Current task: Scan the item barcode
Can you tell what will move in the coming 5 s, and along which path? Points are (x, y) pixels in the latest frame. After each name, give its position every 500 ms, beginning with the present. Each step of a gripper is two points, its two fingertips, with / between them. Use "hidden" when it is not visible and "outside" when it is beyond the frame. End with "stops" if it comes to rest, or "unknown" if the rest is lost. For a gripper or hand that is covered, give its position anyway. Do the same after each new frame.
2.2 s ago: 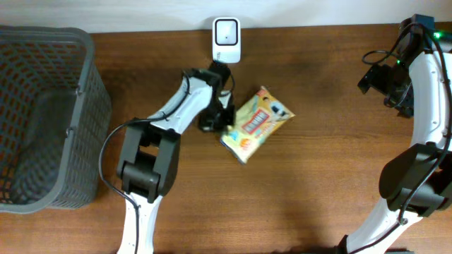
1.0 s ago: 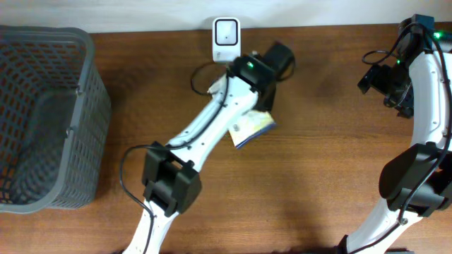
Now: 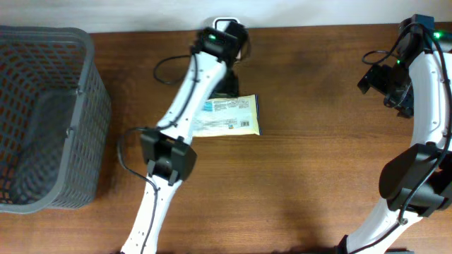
yellow snack bag: (223, 116) (223, 116) (224, 116) (186, 98) (151, 78) (165, 75) (180, 103) (181, 106) (181, 106) (211, 86) (248, 60)
robot's left gripper: (202, 95)/(230, 96) (178, 78)/(214, 76) (186, 121)/(216, 119) (150, 69)/(150, 69) (167, 86)/(167, 86) (134, 69)/(134, 69) (205, 110)/(220, 118) (146, 55)/(187, 53) (71, 62)/(108, 40) stops
robot's right gripper: (365, 93)/(396, 113) (365, 93)/(396, 113) (365, 93)/(396, 113) (365, 93)/(396, 113) (365, 93)/(396, 112) (365, 93)/(396, 113) (365, 93)/(396, 112) (365, 91)/(395, 111) (202, 90)/(224, 72) (183, 116)/(186, 110) (230, 38)/(230, 38)

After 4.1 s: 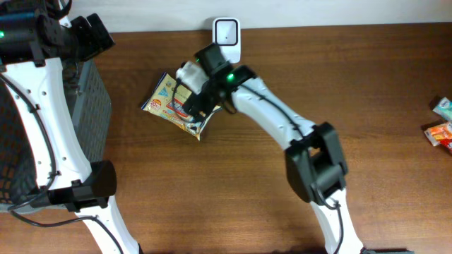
yellow snack bag: (181, 106) (218, 80) (255, 55) (292, 30) (414, 109) stops
robot's right gripper: (186, 111)/(202, 87) (184, 110)/(184, 110) (235, 28)/(235, 28) (285, 31)/(285, 31) (418, 87)/(444, 107) (353, 118)/(389, 133) (329, 139)/(362, 152) (298, 159)/(330, 152) (317, 151)/(353, 147) (314, 155)/(351, 150) (318, 154)/(355, 151)

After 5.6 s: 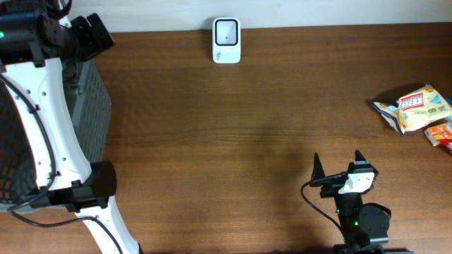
robot's left gripper: (71, 62)/(108, 39) (129, 25)/(174, 17) (142, 130)/(179, 129) (132, 149)/(170, 155) (117, 161)/(155, 160) (116, 161)/(154, 160) (105, 165)/(143, 158) (109, 163)/(148, 159) stops

